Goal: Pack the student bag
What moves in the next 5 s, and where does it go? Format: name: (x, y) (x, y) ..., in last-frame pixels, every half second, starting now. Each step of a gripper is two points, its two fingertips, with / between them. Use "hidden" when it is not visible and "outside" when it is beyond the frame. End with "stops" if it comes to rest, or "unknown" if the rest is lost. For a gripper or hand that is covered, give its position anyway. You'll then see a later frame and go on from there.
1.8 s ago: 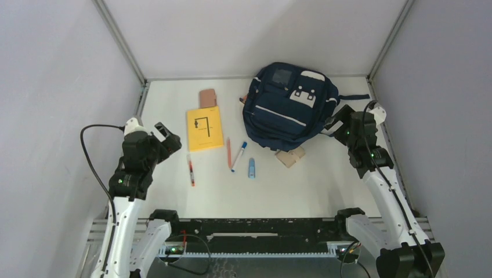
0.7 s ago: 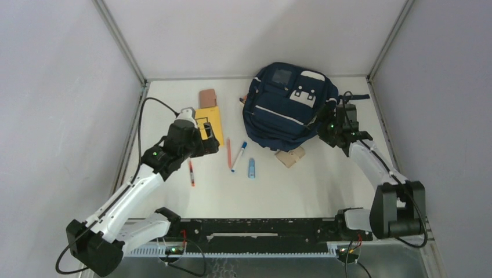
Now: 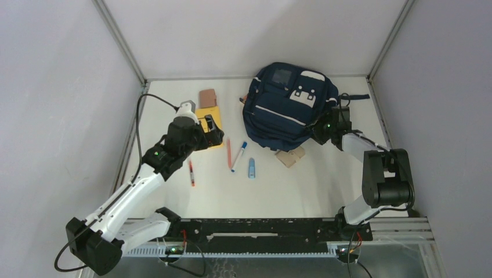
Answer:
navy blue backpack: (290, 106) (289, 106) (305, 110) (312, 114) (312, 118) (313, 120) (313, 120) (318, 116) (320, 115) (330, 113) (328, 118)
robot's left gripper: (202, 137)/(222, 133) (208, 136)/(228, 132) (211, 138)/(231, 134) (219, 136)/(239, 133) (235, 140)/(254, 136) (254, 138)/(271, 133) (266, 135)/(272, 133) (277, 116)/(277, 116) (279, 115)/(279, 115) (268, 106)/(283, 107) (244, 130)/(260, 132)
robot's right gripper: (304, 127)/(310, 135) (303, 131)/(304, 132) (322, 92)/(322, 92) (335, 100)/(335, 100) (326, 136)/(337, 149) (319, 137)/(335, 147) (316, 141)/(332, 151) (286, 141)/(306, 140) (290, 138)/(298, 137) (325, 118)/(325, 118) (305, 121)/(305, 121)

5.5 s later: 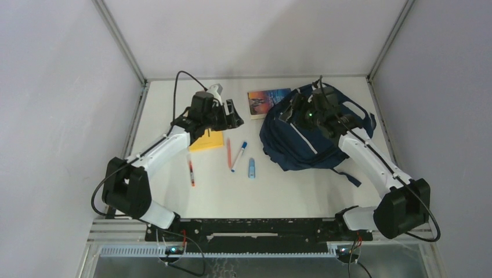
robot's left gripper: (229, 124)/(243, 122) (230, 129)/(245, 126) (234, 107)/(248, 101) (239, 110)/(251, 103) (251, 115)/(258, 111) (250, 112)/(250, 112) (232, 120)/(232, 120) (242, 110)/(255, 102) (247, 117)/(257, 110) (255, 116)/(259, 113) (251, 115)/(253, 113)
robot's right gripper: (281, 118)/(295, 123) (274, 138)/(287, 136) (276, 131)/(290, 130) (287, 134)/(304, 134) (287, 134)/(304, 135) (286, 135)/(303, 136) (271, 140)/(288, 138) (271, 143)/(288, 141) (275, 144)/(292, 142) stops

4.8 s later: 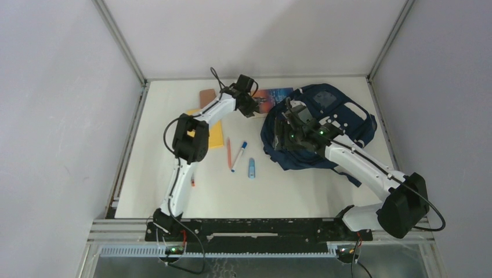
Jane Eyre paperback book: (273, 103) (256, 109) (241, 118) (234, 127) (228, 135) (225, 136) (219, 134) (221, 132) (221, 131) (232, 130) (229, 133)
white marker with blue cap: (239, 157) (239, 157) (239, 157) (238, 161) (236, 166) stops
robot's left gripper: (254, 114)/(257, 112) (239, 119)/(242, 117) (228, 118)/(231, 116) (211, 136)/(213, 134) (210, 141)/(212, 139) (208, 140)/(210, 138) (201, 136)/(204, 134) (207, 121)/(209, 120) (212, 111)/(214, 110) (220, 108)/(222, 108) (222, 105)/(224, 104)
robot's right gripper: (275, 144)/(292, 144) (273, 145)/(291, 144) (256, 140)/(271, 143) (242, 131)/(253, 143) (234, 139)/(243, 153) (229, 140)/(234, 149) (229, 134)/(238, 145) (244, 126)/(255, 133) (243, 127)/(252, 131) (237, 125)/(242, 125) (232, 130)/(232, 129)

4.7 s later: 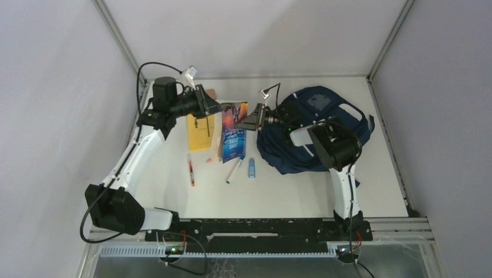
Jane Eyre paperback book: (233, 131) (225, 135) (241, 135) (227, 133) (211, 131) (216, 118) (223, 104) (228, 93) (228, 100) (241, 116) (248, 127)
robot's left gripper: (223, 108)/(224, 107) (217, 104)/(219, 103) (198, 110)/(214, 112) (190, 108)/(208, 113) (156, 91)/(180, 91) (144, 93)/(169, 89) (146, 96)/(170, 90) (149, 97)/(173, 91) (154, 103)/(177, 97) (166, 107)/(188, 106) (182, 109)/(202, 111)
robot's right gripper: (235, 125)/(236, 124) (234, 131)/(233, 131) (247, 132)/(246, 133) (240, 134)/(239, 134) (219, 123)/(217, 122) (225, 112)/(223, 112) (232, 111)/(228, 108) (240, 89)/(238, 86) (238, 98)/(238, 97) (248, 117)/(250, 116) (256, 125)/(257, 122)

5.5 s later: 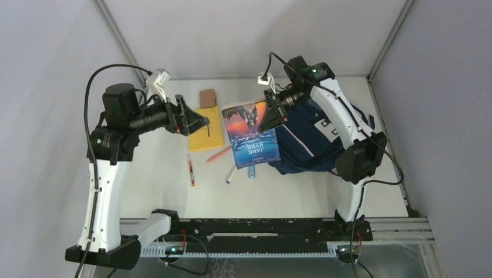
Jane Eyre paperback book: (251, 134) (245, 156) (244, 157) (243, 160) (234, 148) (226, 137) (219, 132) (213, 127) stops
robot's left gripper: (193, 114)/(208, 119) (202, 117)/(215, 120) (216, 128)/(226, 133) (221, 133)/(230, 139) (233, 146)/(234, 147) (215, 129)/(218, 128) (196, 123)/(200, 121) stops
robot's right gripper: (259, 130)/(258, 128) (253, 149)/(251, 146) (251, 151)/(250, 148) (250, 154)/(249, 150) (251, 155)/(249, 152) (266, 125)/(275, 117) (272, 129)/(286, 123) (268, 137)/(275, 133) (271, 148)/(281, 143) (274, 147)/(279, 145) (271, 146)/(281, 141)

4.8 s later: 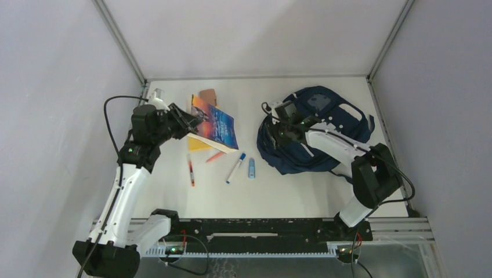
navy blue backpack: (314, 131) (313, 131) (310, 132) (300, 131) (294, 129) stops
Jane Eyre paperback book: (213, 124) (214, 127) (219, 127) (244, 112) (267, 114) (270, 106) (281, 107) (289, 113) (291, 120) (288, 125) (288, 126)
robot's left gripper: (198, 122)/(202, 119) (199, 124)/(203, 121) (204, 124)/(208, 122) (227, 110)/(229, 107) (253, 116)/(255, 113) (259, 105)/(261, 101) (270, 105)/(271, 101) (276, 114)/(280, 106) (270, 115)/(277, 105) (247, 109)/(257, 100) (225, 115)/(239, 108)
robot's right gripper: (272, 144)/(281, 140) (276, 150)/(281, 147) (283, 137)/(283, 137) (285, 111)/(285, 111) (277, 104)/(277, 104) (276, 99)/(276, 99) (277, 97)/(277, 97) (280, 98)/(280, 98) (282, 97)/(282, 97) (281, 99)/(281, 99) (277, 104)/(277, 104)

